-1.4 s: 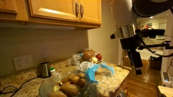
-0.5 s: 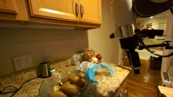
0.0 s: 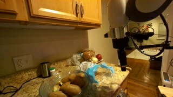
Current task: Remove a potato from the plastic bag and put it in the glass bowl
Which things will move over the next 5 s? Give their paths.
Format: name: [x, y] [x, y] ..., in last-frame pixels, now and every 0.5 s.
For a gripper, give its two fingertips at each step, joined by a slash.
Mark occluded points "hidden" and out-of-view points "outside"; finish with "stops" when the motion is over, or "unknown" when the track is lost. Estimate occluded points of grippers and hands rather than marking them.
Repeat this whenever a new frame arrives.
clear and blue plastic bag: [99, 77] [99, 77] [99, 77] [99, 77] [99, 77] [99, 77] [99, 77] [98, 73] [96, 72] [94, 71] [93, 70]
gripper: [122, 63]/[124, 70] [113, 60]/[113, 67] [111, 60]/[111, 66] [110, 60]/[110, 67] [108, 62]/[106, 69] [107, 67]/[104, 73] [103, 69]/[100, 75] [98, 69]/[94, 74] [94, 67]/[90, 73] [93, 66]/[88, 70] [91, 67]/[84, 71]

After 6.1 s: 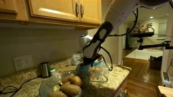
clear and blue plastic bag: [92, 70] [91, 70] [93, 69] [93, 69] [96, 71] [96, 72] [97, 72] [99, 72] [100, 73] stops
gripper: [92, 67]/[85, 71] [91, 69]/[84, 73] [89, 69]/[85, 72] [89, 70]/[85, 72] [94, 72]/[87, 77] [94, 74]/[89, 77] [92, 73]/[89, 76] [93, 73]/[90, 76] [97, 75]/[94, 78] [97, 69]/[93, 74] [96, 67]/[91, 73]

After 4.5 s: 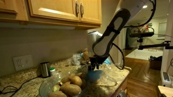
clear and blue plastic bag: [100, 73] [100, 73] [99, 73] [98, 72] [96, 71] [96, 72] [97, 72] stops
gripper: [97, 69]/[93, 75] [96, 67]/[91, 73] [96, 67]/[91, 73] [96, 70]/[91, 75] [92, 69]/[87, 74] [92, 71]/[86, 76] [94, 70]/[88, 75] [96, 70]/[89, 75] [95, 71]/[88, 75] [95, 72]/[89, 76] [94, 73]/[90, 75]

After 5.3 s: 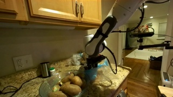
brown potato: hidden hidden hidden hidden hidden hidden [86, 69] [82, 71] [77, 73] [73, 74] [70, 75]
clear and blue plastic bag: [97, 72] [98, 72] [100, 72] [100, 72] [100, 74] [99, 75] [99, 77] stops
gripper: [94, 73]/[90, 75] [95, 71]/[91, 74] [95, 69]/[90, 71] [94, 68]/[90, 70] [94, 65]/[90, 68] [91, 64]/[87, 66] [87, 66]/[82, 69] [82, 68]/[78, 71] [77, 69]/[73, 73] [72, 73]/[68, 77] [70, 73]/[65, 79]

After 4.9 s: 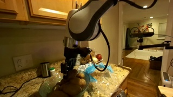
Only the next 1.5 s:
gripper: [70, 74]/[65, 78] [72, 69]/[64, 76] [74, 64]/[67, 69] [80, 61]/[73, 66]

